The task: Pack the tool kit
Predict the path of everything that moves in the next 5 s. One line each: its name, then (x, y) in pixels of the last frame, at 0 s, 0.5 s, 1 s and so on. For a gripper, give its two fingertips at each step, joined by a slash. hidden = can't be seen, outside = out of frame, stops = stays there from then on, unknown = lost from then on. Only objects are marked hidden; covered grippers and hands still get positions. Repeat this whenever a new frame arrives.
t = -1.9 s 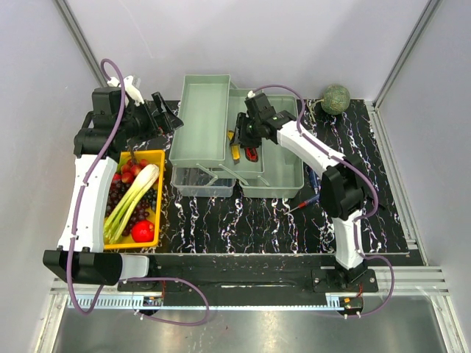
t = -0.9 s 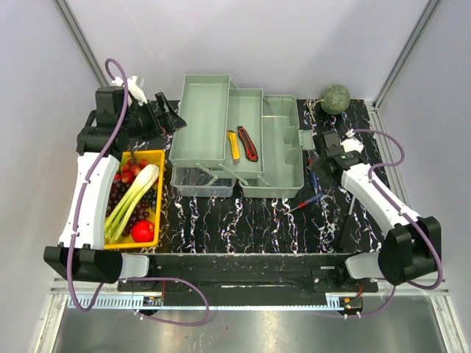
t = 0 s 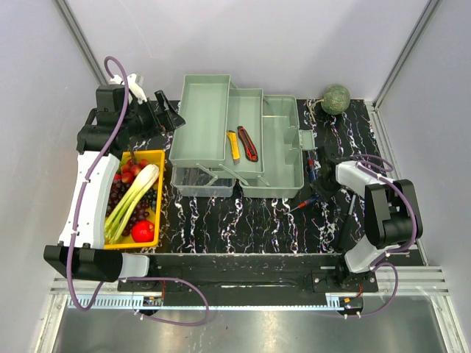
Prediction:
blue and red screwdriver: (304, 204) (309, 197) (323, 152) (279, 137) (247, 136) (231, 131) (208, 124) (194, 130) (187, 134) (181, 135) (181, 135)
robot's left gripper: (160, 129)/(183, 121) (163, 128)/(185, 119) (179, 127)/(200, 121) (228, 132)/(243, 136) (241, 134)/(252, 137) (245, 137)/(247, 138) (207, 123)/(211, 123) (191, 132)/(195, 132) (187, 127)/(196, 128) (189, 122)/(205, 123) (194, 120)/(210, 121)
robot's right gripper: (315, 194)/(320, 200) (325, 191)/(325, 191) (344, 135)/(344, 135) (276, 115)/(276, 115) (249, 113)/(249, 113) (242, 114)/(250, 116) (275, 113)/(296, 120) (313, 141)/(332, 153) (312, 155)/(328, 167) (308, 170)/(321, 178) (312, 175)/(317, 178)

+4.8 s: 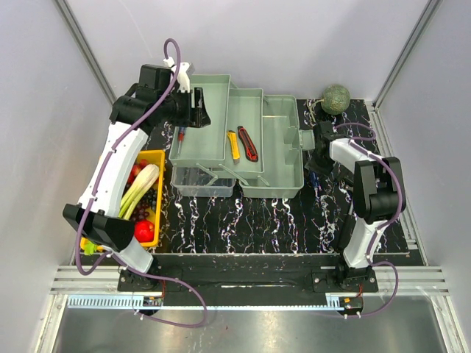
blue and red screwdriver: (312, 169) (319, 168) (327, 147) (285, 108) (247, 110) (244, 109) (244, 109) (227, 111) (203, 122) (200, 133) (200, 135)
robot's left gripper: (193, 119)/(209, 121) (195, 120)/(212, 122) (198, 120)/(217, 121) (219, 120)/(235, 118) (236, 111)/(243, 108) (245, 115)/(247, 114) (245, 117)/(249, 116) (240, 116)/(242, 115) (202, 126)/(206, 125) (195, 135)/(204, 134) (190, 129)/(207, 128)
robot's right gripper: (310, 174)/(319, 178) (315, 177)/(318, 178) (322, 155)/(325, 157) (283, 120)/(286, 121) (248, 128)/(249, 128) (245, 127)/(246, 127) (244, 127)/(245, 128) (244, 127)/(255, 129) (289, 123)/(309, 131) (330, 153)/(345, 169) (346, 174)/(357, 190)

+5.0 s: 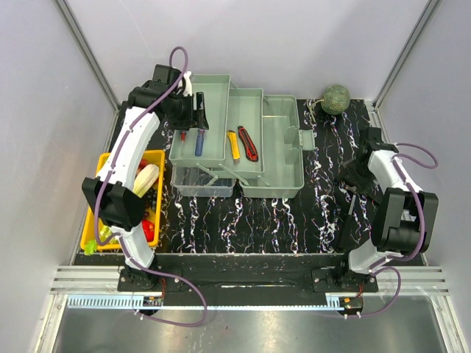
claw hammer with black grip: (347, 218) (347, 218) (336, 215) (327, 213) (326, 213) (325, 213) (325, 213) (333, 179) (310, 146) (284, 141) (276, 148)
robot's left gripper: (190, 128)/(208, 127) (184, 120)/(208, 119) (187, 122)/(211, 122) (189, 124)/(212, 123) (189, 125)/(213, 123) (190, 125)/(213, 123) (185, 121)/(209, 120) (183, 120)/(207, 119) (184, 119)/(208, 117) (180, 116)/(205, 115) (179, 116)/(204, 114)
robot's right gripper: (348, 175)/(358, 191) (345, 192)/(355, 210) (335, 197)/(344, 213) (319, 196)/(330, 211) (321, 203)/(330, 216) (320, 209)/(328, 218) (325, 215)/(325, 215) (336, 178)/(336, 178) (314, 142)/(314, 142) (285, 142)/(285, 142) (273, 154)/(273, 154)

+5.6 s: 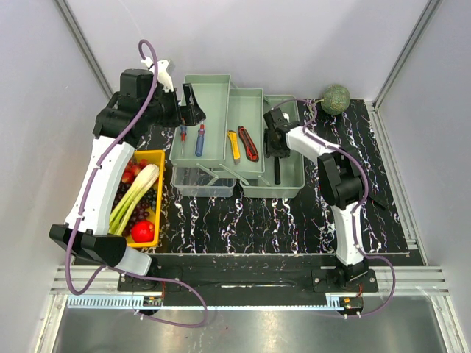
black mallet: (361, 190) (361, 190) (361, 190) (361, 189) (361, 188) (363, 186) (372, 169) (349, 124) (286, 126) (273, 144) (267, 151)
robot's left gripper: (179, 116)/(204, 115) (179, 118)/(204, 116) (178, 118)/(203, 116) (178, 118)/(203, 116) (176, 119)/(202, 117) (173, 118)/(199, 116) (173, 118)/(199, 116) (175, 119)/(200, 117) (175, 119)/(200, 117) (172, 118)/(197, 116) (167, 117)/(193, 114)
robot's right gripper: (270, 156)/(281, 156) (285, 131)/(288, 131) (341, 144)/(348, 149) (352, 172)/(358, 189) (357, 179)/(356, 193) (356, 187)/(356, 187) (368, 173)/(368, 173) (344, 120)/(344, 120) (285, 130)/(285, 130) (269, 150)/(269, 150) (264, 153)/(274, 155)

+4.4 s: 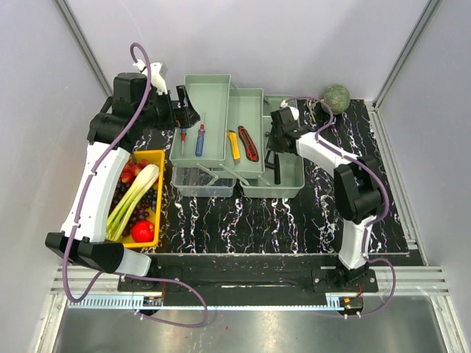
blue and red screwdriver: (183, 134) (183, 134) (183, 134) (183, 134) (183, 134) (183, 134) (185, 133) (196, 130) (203, 129) (204, 132) hidden
blue and red screwdriver: (200, 135) (200, 135) (200, 135) (200, 135) (200, 135) (200, 134) (203, 133) (214, 130) (223, 130) (221, 134) (216, 137)
claw hammer with black grip: (277, 157) (277, 157) (277, 157) (277, 157) (277, 157) (277, 157) (276, 157) (276, 157) (272, 160) (266, 165) (266, 165)
black mallet: (274, 143) (267, 151) (267, 151) (267, 151) (267, 151) (267, 151) (267, 151) (267, 151) hidden hidden hidden
robot's left gripper: (173, 118)/(198, 116) (169, 117)/(195, 115) (138, 111)/(162, 101) (155, 137)/(171, 132) (176, 148)/(183, 145) (180, 151)/(180, 151) (177, 148)/(177, 148) (175, 138)/(175, 138) (181, 120)/(182, 120) (186, 113)/(186, 113) (198, 111)/(199, 112)
robot's right gripper: (271, 148)/(271, 148) (264, 153)/(272, 155) (277, 134)/(285, 136) (306, 138)/(313, 142) (309, 147)/(316, 152) (313, 156)/(319, 162) (314, 167)/(320, 172) (305, 175)/(310, 179) (297, 172)/(300, 176) (287, 179)/(291, 182) (284, 180)/(287, 183)

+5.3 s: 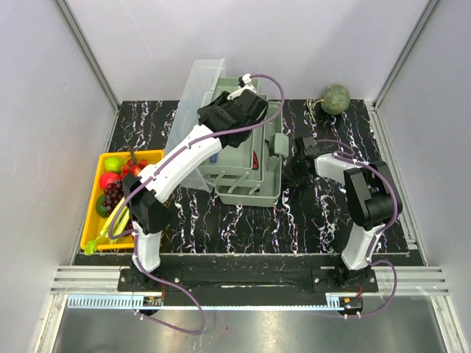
blue and red screwdriver: (217, 140) (216, 142) (216, 145) (220, 147) (221, 148) (222, 150) hidden (222, 154) stops
green toolbox with clear lid: (225, 136) (225, 136) (225, 137) (226, 138) (227, 139) (228, 140) (234, 145) stops
robot's left gripper: (201, 112)/(201, 112) (212, 113)/(214, 114) (228, 118)/(230, 120) (241, 124)/(243, 126) (248, 127)/(250, 130) (252, 132)/(255, 135) (259, 125)/(283, 141) (220, 107)/(250, 113) (195, 123)/(222, 119) (205, 143)/(227, 137) (208, 145)/(229, 138)
robot's right gripper: (277, 178)/(280, 182) (269, 174)/(273, 177) (269, 173)/(272, 177) (288, 156)/(291, 159) (279, 152)/(281, 153) (273, 157)/(275, 158) (272, 156)/(274, 157) (269, 160)/(277, 165) (279, 151)/(292, 165) (269, 137)/(275, 151) (270, 135)/(270, 149)

